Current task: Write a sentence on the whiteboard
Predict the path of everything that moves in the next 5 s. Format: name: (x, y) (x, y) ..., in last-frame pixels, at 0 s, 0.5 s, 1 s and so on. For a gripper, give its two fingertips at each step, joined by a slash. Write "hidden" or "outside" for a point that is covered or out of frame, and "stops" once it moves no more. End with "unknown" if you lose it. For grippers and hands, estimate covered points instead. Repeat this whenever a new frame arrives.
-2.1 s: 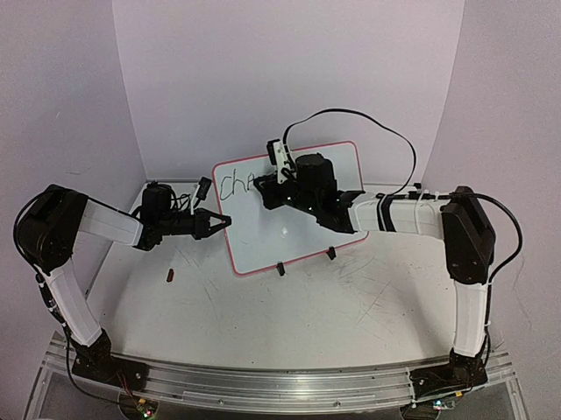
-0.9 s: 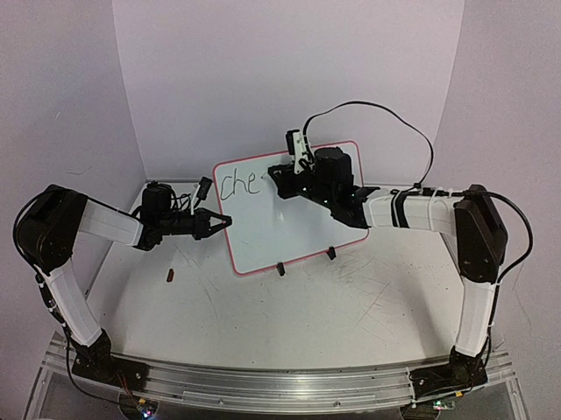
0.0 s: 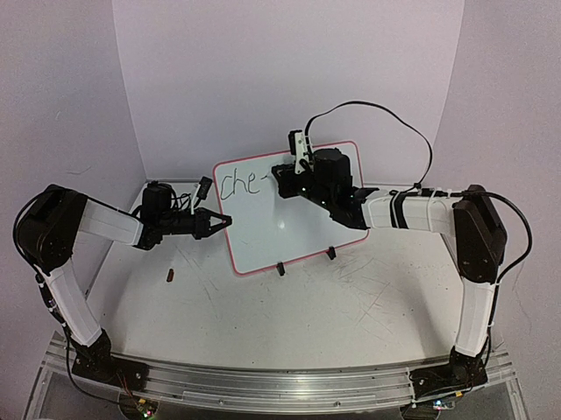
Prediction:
white marker pen: (275, 171) (274, 161) (270, 172) (276, 182) (283, 166) (282, 164) (282, 164) (283, 172) (283, 178) (283, 178) (287, 168)
right gripper: (274, 167)/(272, 172) (273, 157)/(271, 162) (268, 168)/(265, 173) (275, 179)/(273, 183) (281, 163)/(279, 167) (280, 161)/(278, 166) (280, 161)/(277, 166) (282, 169)/(279, 173) (282, 175)/(279, 179) (282, 175)/(280, 180) (286, 165)/(284, 169)

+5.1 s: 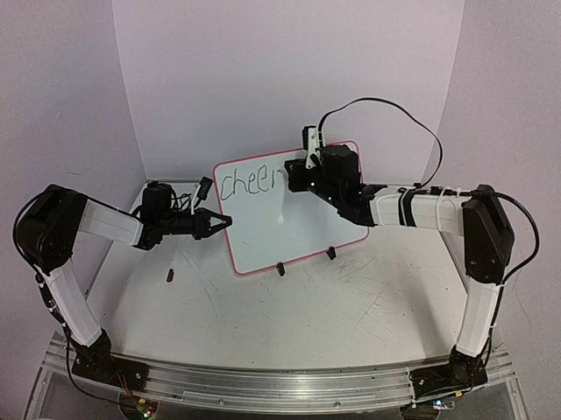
white marker pen: (288, 165) (289, 170) (290, 167) (289, 167) (286, 169) (293, 169) (299, 165) (301, 160) (295, 162) (294, 168) (299, 178)
right gripper: (288, 162)/(285, 166) (288, 166)/(285, 171) (288, 164)/(286, 168) (287, 163)/(285, 167) (285, 166)/(282, 171) (291, 166)/(288, 171) (297, 162)/(295, 167) (299, 157)/(296, 162) (294, 159)/(292, 163) (293, 165)/(290, 169) (297, 174)/(294, 179)

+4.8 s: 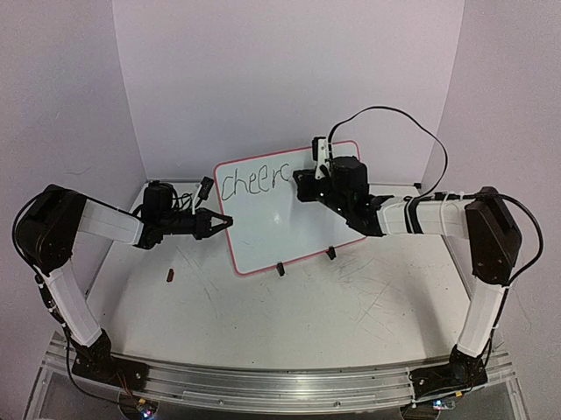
white marker pen: (297, 175) (301, 181) (304, 178) (308, 175) (303, 178) (266, 204) (261, 204) (299, 186) (320, 161) stops
right gripper: (295, 171)/(293, 177) (299, 177)/(296, 183) (302, 175)/(300, 180) (305, 172)/(303, 177) (300, 175)/(298, 180) (264, 200)/(262, 206) (259, 200)/(257, 206) (297, 182)/(294, 188) (318, 157)/(316, 162) (321, 151)/(318, 155) (320, 153)/(317, 158)

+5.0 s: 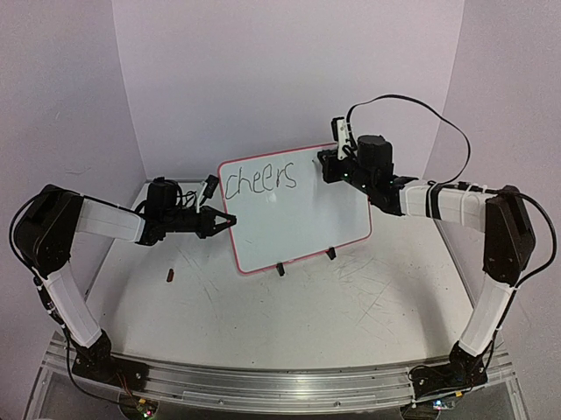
white marker pen: (322, 156) (321, 167) (321, 161) (318, 161) (321, 163) (329, 165) (333, 161) (333, 160) (332, 161) (331, 169) (337, 170)
right gripper: (320, 152)/(317, 157) (320, 164)/(317, 168) (319, 157)/(317, 162) (317, 158)/(314, 163) (319, 159)/(316, 164) (328, 161)/(325, 166) (331, 158)/(328, 162) (332, 157)/(329, 161) (331, 157)/(328, 162) (330, 165)/(328, 170) (337, 166)/(333, 171)

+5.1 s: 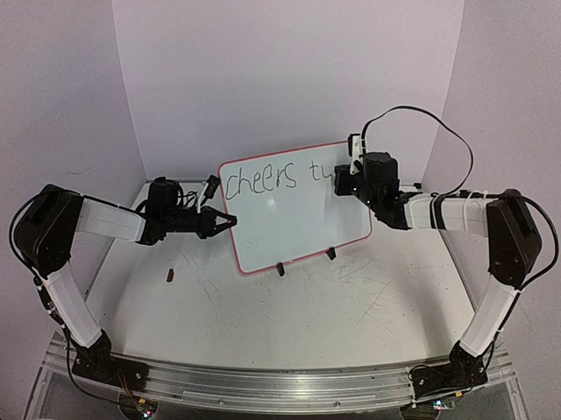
white marker pen: (337, 170) (336, 162) (334, 158) (331, 159) (338, 160) (338, 171) (351, 153) (310, 182) (285, 200) (269, 210) (270, 207)
right gripper: (337, 166)/(334, 171) (336, 158)/(333, 163) (333, 155)/(330, 159) (331, 156)/(328, 160) (338, 156)/(335, 161) (338, 167)/(335, 171) (349, 149)/(346, 154) (308, 178)/(305, 184) (282, 197)/(280, 202) (265, 207)/(264, 213) (268, 204)/(266, 209)

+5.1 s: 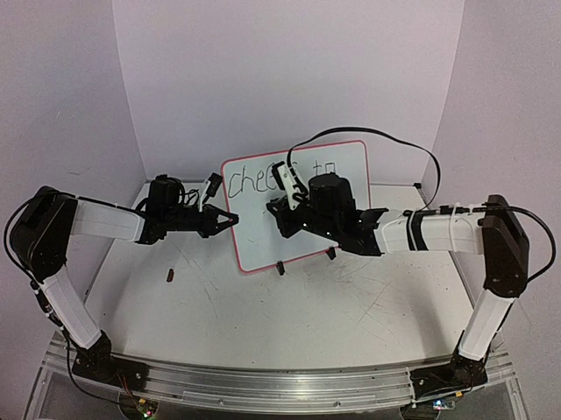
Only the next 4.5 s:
white marker pen: (271, 207) (252, 213) (247, 217) (250, 222) (254, 231) (253, 221) (255, 219) (258, 223) (259, 226) (266, 216)
right gripper: (268, 203)/(266, 208) (248, 210)/(246, 214) (244, 214)/(242, 219) (247, 219)/(245, 223) (250, 228)/(249, 234) (250, 218)/(248, 223) (253, 216)/(251, 221) (255, 220)/(253, 225) (256, 223)/(254, 228) (264, 212)/(262, 218)

